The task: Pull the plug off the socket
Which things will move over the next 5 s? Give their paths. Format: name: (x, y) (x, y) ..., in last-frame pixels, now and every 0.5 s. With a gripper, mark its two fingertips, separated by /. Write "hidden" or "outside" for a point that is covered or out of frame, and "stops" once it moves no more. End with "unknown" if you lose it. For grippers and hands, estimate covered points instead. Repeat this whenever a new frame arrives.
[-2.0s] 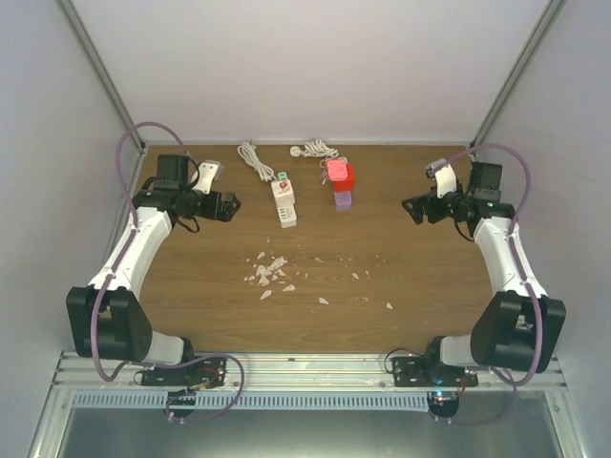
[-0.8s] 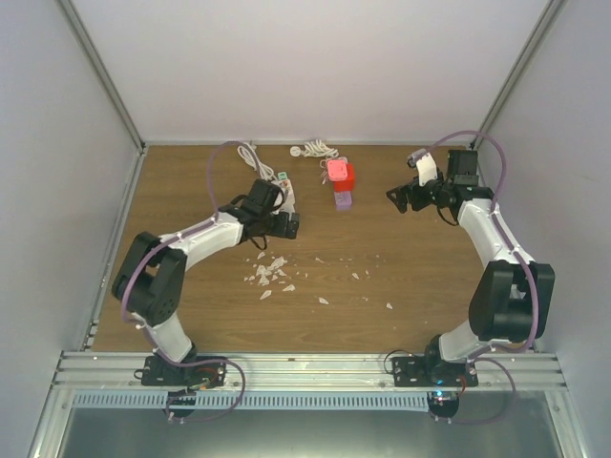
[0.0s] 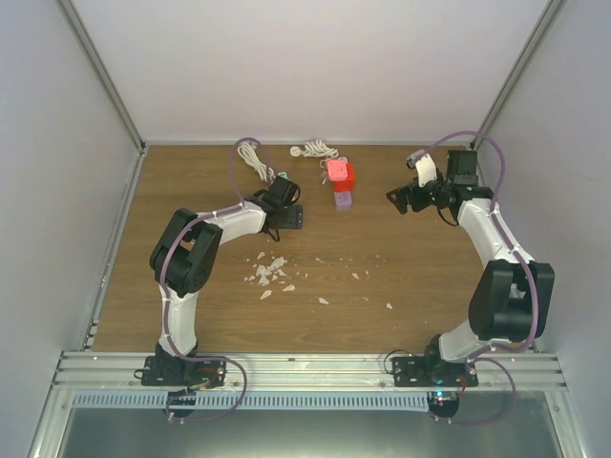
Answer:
white power strip: (285, 202) (283, 203) (268, 205) (265, 222) (269, 242) (277, 262) (301, 281) (320, 292) (320, 284) (309, 276) (309, 276)
white cube adapter plug: hidden hidden (264, 196) (264, 211) (268, 231) (277, 252) (303, 270) (322, 280) (322, 274) (309, 264) (309, 264)
small green plug: (283, 177) (280, 178) (271, 182) (273, 201) (282, 224) (294, 248) (320, 270) (341, 283) (341, 277) (329, 267) (329, 267)
robot's left gripper: (271, 217)/(298, 217) (271, 219)/(289, 220) (253, 222)/(270, 226) (246, 230)/(260, 238) (245, 248)/(256, 260) (252, 267)/(258, 283) (272, 287)/(273, 305) (301, 284)/(302, 301) (297, 276)/(296, 293) (280, 257)/(280, 287) (278, 237)/(284, 271)
robot's right gripper: (387, 196)/(414, 181) (387, 199)/(414, 184) (387, 201)/(413, 187) (387, 203)/(413, 187) (389, 204)/(415, 184) (388, 223)/(412, 199) (385, 229)/(406, 204) (384, 230)/(404, 205) (380, 235)/(398, 209) (375, 237)/(391, 211) (354, 254)/(359, 221)

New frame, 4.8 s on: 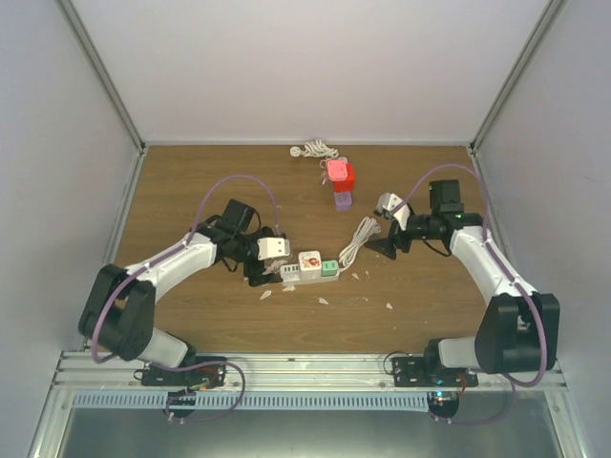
white power strip: (309, 276) (309, 276) (309, 276) (309, 276) (307, 276) (303, 278) (300, 280) stops
white cube adapter plug: (309, 264) (309, 264) (309, 264) (309, 264) (308, 265) (303, 266) (300, 268) (298, 269) (296, 267) (296, 264) (272, 252)
small green plug: (329, 267) (329, 267) (329, 267) (329, 268) (327, 269) (322, 271) (319, 273) stops
robot's left gripper: (279, 247)/(281, 280) (278, 235)/(287, 267) (278, 241)/(287, 275) (291, 251)/(295, 283) (297, 254)/(300, 283) (299, 250)/(299, 282) (301, 260)/(301, 280) (299, 261)/(299, 281) (297, 258)/(297, 279) (297, 254)/(297, 275) (274, 245)/(276, 266)
robot's right gripper: (365, 245)/(374, 214) (337, 266)/(335, 237) (329, 272)/(326, 252) (327, 275)/(326, 265) (324, 276)/(324, 266) (320, 277)/(319, 268) (317, 280)/(316, 270) stops

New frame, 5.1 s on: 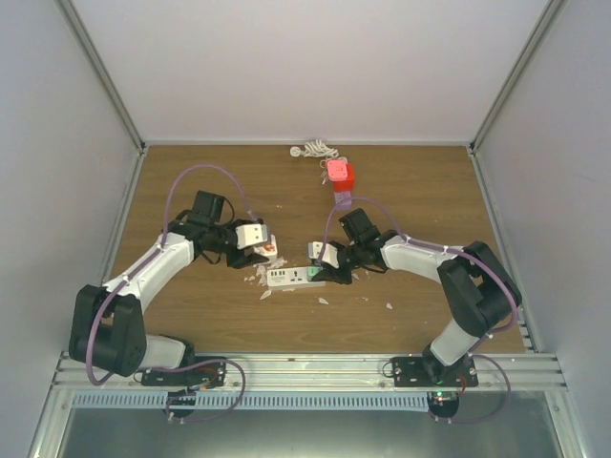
white cube adapter plug: (265, 248) (226, 202) (200, 183) hidden hidden hidden hidden hidden (159, 197) stops
robot's left gripper: (264, 238)/(267, 259) (221, 192)/(226, 213) (186, 166)/(189, 186) (163, 148)/(161, 167) (163, 158)/(157, 175) (163, 163)/(158, 180) (163, 170)/(157, 187) (162, 186)/(154, 202) (167, 187)/(157, 206) (172, 180)/(163, 204) (203, 175)/(206, 209)

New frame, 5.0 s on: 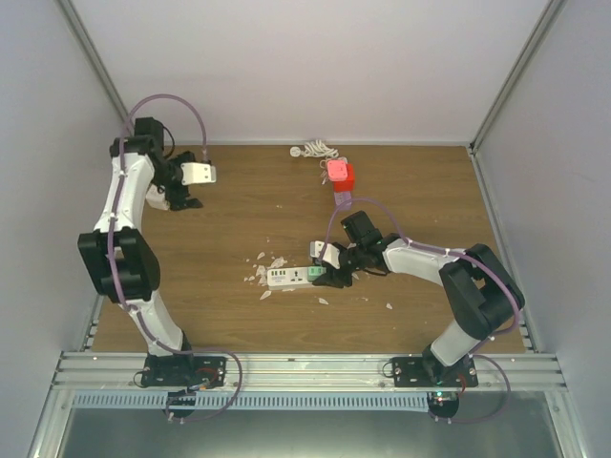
small green plug: (315, 273) (315, 273) (315, 273) (315, 273) (315, 274) (315, 274) (314, 270) (300, 260) (264, 214) hidden hidden
robot's left gripper: (200, 173)/(202, 207) (267, 238)/(268, 269) (304, 267)/(303, 295) (315, 264)/(314, 290) (314, 261)/(314, 283) (311, 269)/(312, 283) (311, 265)/(312, 274) (298, 256)/(299, 266) (259, 210)/(260, 219) (221, 203)/(220, 212) (202, 201)/(199, 209)
robot's right gripper: (314, 283)/(314, 267) (316, 285)/(316, 260) (338, 277)/(339, 253) (346, 281)/(344, 259) (344, 271)/(340, 250) (340, 268)/(337, 253) stops

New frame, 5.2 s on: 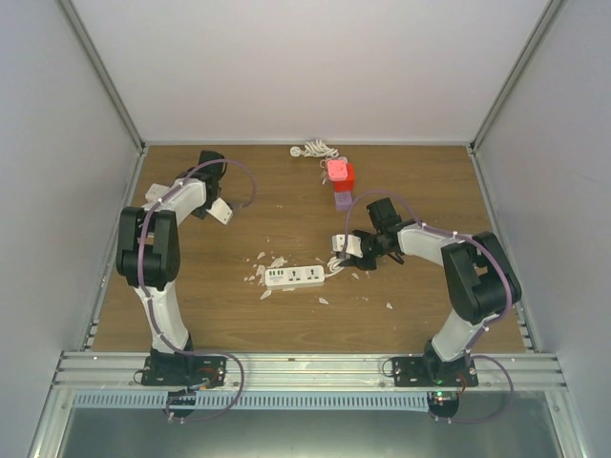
white power strip: (295, 277) (295, 278) (295, 278) (295, 278) (295, 278) (295, 278) (294, 277) (305, 272) (344, 252) (391, 226) (435, 202)
robot's left gripper: (198, 199)/(194, 207) (187, 196)/(183, 203) (188, 195)/(180, 209) (194, 189)/(183, 217) (187, 161)/(196, 194) (172, 136)/(202, 162) (159, 154)/(194, 171) (164, 158)/(197, 175) (170, 157)/(200, 174) (179, 154)/(207, 168) (181, 153)/(210, 167)
robot's right gripper: (340, 265)/(339, 255) (341, 268)/(340, 257) (341, 269)/(340, 258) (343, 277)/(340, 253) (336, 275)/(330, 243) (311, 283)/(302, 252) (293, 288)/(287, 261) (304, 284)/(303, 268) (344, 264)/(350, 250) (388, 238)/(399, 229) (427, 209)/(443, 204)

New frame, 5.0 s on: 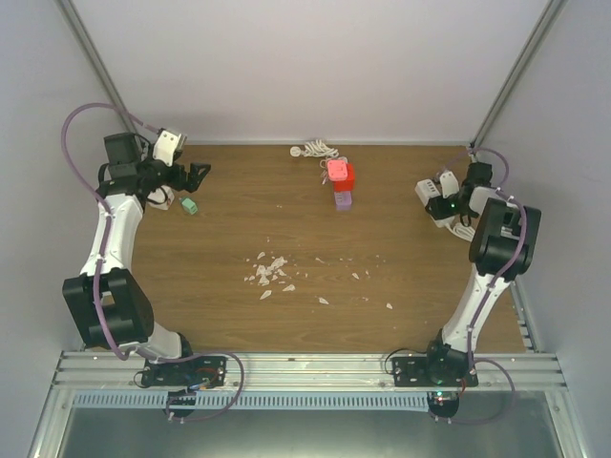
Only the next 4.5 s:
purple power strip: (342, 187) (342, 187) (342, 187) (342, 187) (341, 187) (341, 187) (340, 189) (327, 205) (308, 229) (300, 250)
red cube adapter with pink plug: (341, 175) (341, 175) (341, 175) (341, 175) (340, 175) (340, 175) (339, 177) (324, 194) (304, 222) (297, 243)
robot's left gripper: (181, 153)/(209, 167) (179, 154)/(208, 166) (177, 158)/(207, 169) (175, 160)/(205, 172) (175, 160)/(205, 172) (175, 161)/(205, 173) (175, 161)/(205, 174) (175, 162)/(204, 177) (178, 161)/(206, 180) (192, 173)/(215, 198)
robot's right gripper: (427, 210)/(442, 205) (420, 205)/(444, 200) (377, 185)/(401, 175) (344, 194)/(366, 183) (333, 202)/(355, 193) (334, 202)/(354, 196) (337, 206)/(352, 200) (330, 224)/(342, 214) (312, 251)/(320, 237) (310, 270)/(317, 256)

